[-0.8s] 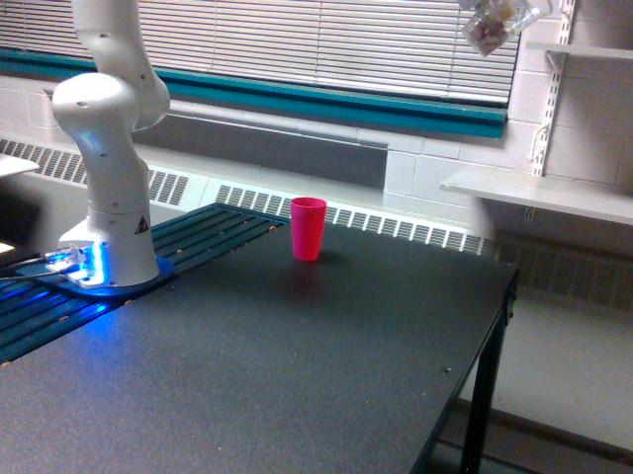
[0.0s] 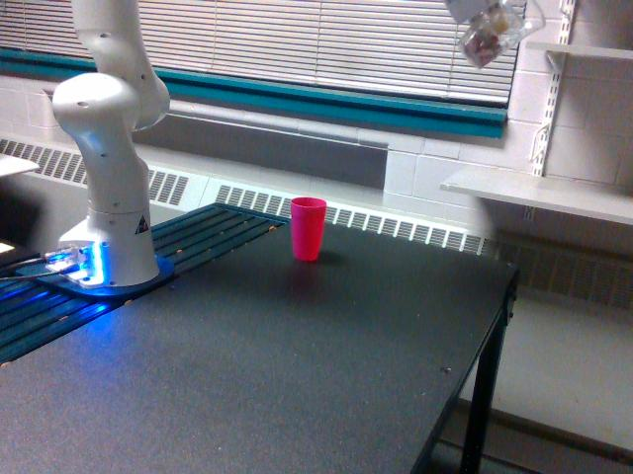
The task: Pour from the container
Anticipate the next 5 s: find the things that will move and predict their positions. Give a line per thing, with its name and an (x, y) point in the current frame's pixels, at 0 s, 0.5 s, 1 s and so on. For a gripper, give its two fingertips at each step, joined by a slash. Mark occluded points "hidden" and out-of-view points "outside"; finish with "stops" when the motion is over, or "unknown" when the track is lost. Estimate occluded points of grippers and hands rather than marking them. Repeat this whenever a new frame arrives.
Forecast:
clear plastic cup: (500, 29) (473, 50) (447, 71) (420, 93) (394, 122) (372, 135) (349, 146) (331, 158) (320, 165) (312, 172) (306, 178)
small colorful pieces: (482, 46) (455, 67) (428, 89) (402, 110) (377, 137) (355, 148) (331, 158) (312, 168) (303, 175) (296, 181) (290, 186)
gripper: (499, 34)/(498, 34) (473, 67)/(471, 68) (451, 69)/(448, 70) (418, 98)/(416, 99) (391, 134)/(388, 135) (371, 139)/(369, 140) (347, 149)/(345, 150) (326, 165)/(324, 166) (320, 169)/(317, 170) (310, 178)/(307, 179) (305, 182)/(303, 183)

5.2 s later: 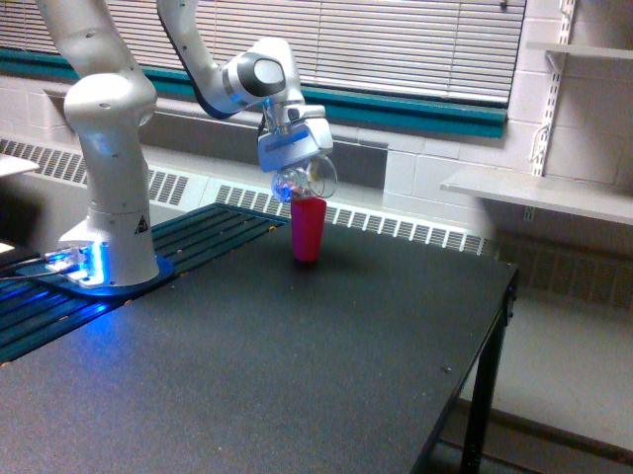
small colorful pieces: (289, 188) (288, 189) (287, 190) (287, 190) (287, 187) (290, 188) (292, 190) (295, 192) (299, 194) (311, 198) hidden

